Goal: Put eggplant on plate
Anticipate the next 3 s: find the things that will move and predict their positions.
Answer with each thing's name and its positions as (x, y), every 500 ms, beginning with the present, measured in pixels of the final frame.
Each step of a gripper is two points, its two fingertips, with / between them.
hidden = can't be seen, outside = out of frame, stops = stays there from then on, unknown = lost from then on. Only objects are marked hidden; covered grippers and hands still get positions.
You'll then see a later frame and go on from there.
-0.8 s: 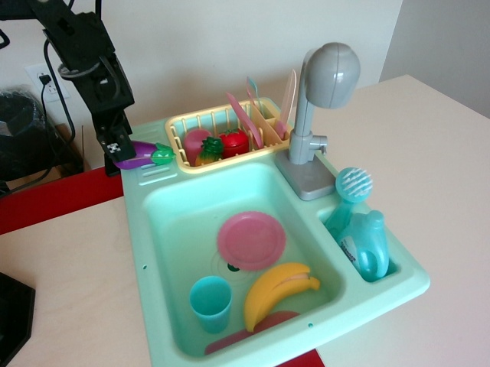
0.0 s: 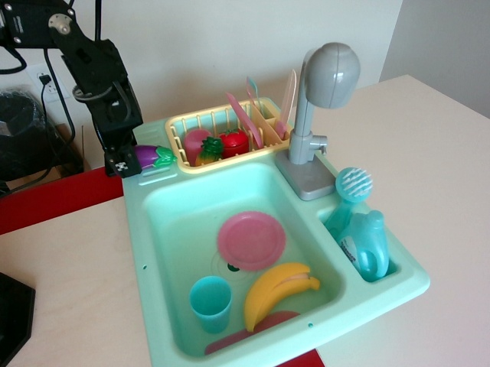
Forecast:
purple toy eggplant: (146, 157) (143, 159) (149, 161) (192, 185) (237, 221) (247, 233) (250, 226)
black robot gripper: (130, 174)/(125, 153) (127, 179)/(125, 154) (134, 183)/(130, 154) (175, 205)/(172, 176) (217, 240)/(220, 212) (231, 249)/(233, 223) (211, 236)/(211, 216)

